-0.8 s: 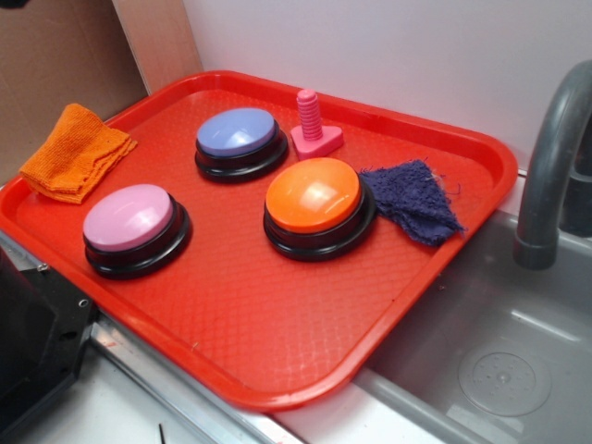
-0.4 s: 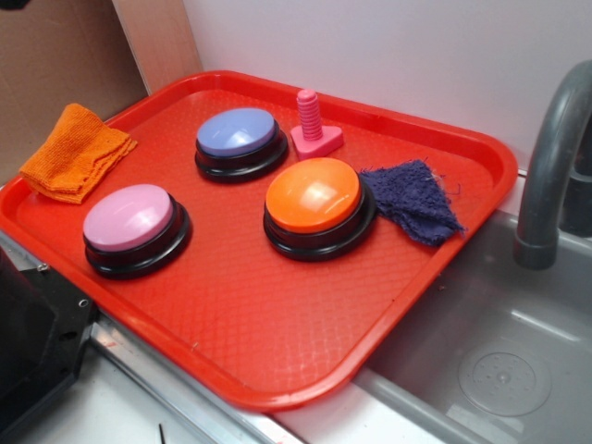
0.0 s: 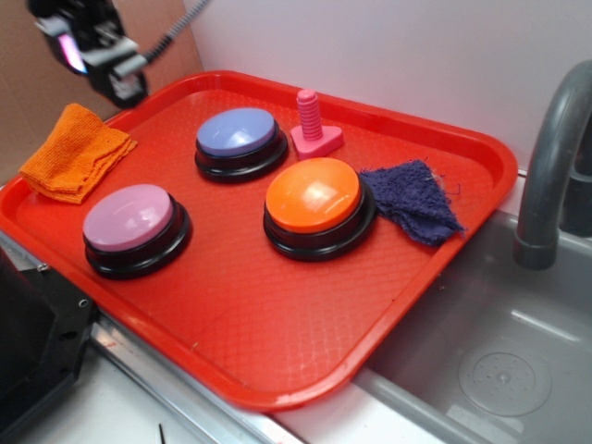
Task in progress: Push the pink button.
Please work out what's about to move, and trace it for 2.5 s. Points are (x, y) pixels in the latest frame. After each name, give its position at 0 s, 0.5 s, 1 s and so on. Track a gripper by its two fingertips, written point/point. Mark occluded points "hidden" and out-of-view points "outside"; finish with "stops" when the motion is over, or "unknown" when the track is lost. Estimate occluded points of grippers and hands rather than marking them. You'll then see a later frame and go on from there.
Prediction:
robot's right gripper: (100, 78)/(139, 101) (125, 153)/(154, 186) (127, 192)/(149, 231) (125, 184)/(147, 225) (117, 162)/(142, 202) (103, 145)/(131, 183)

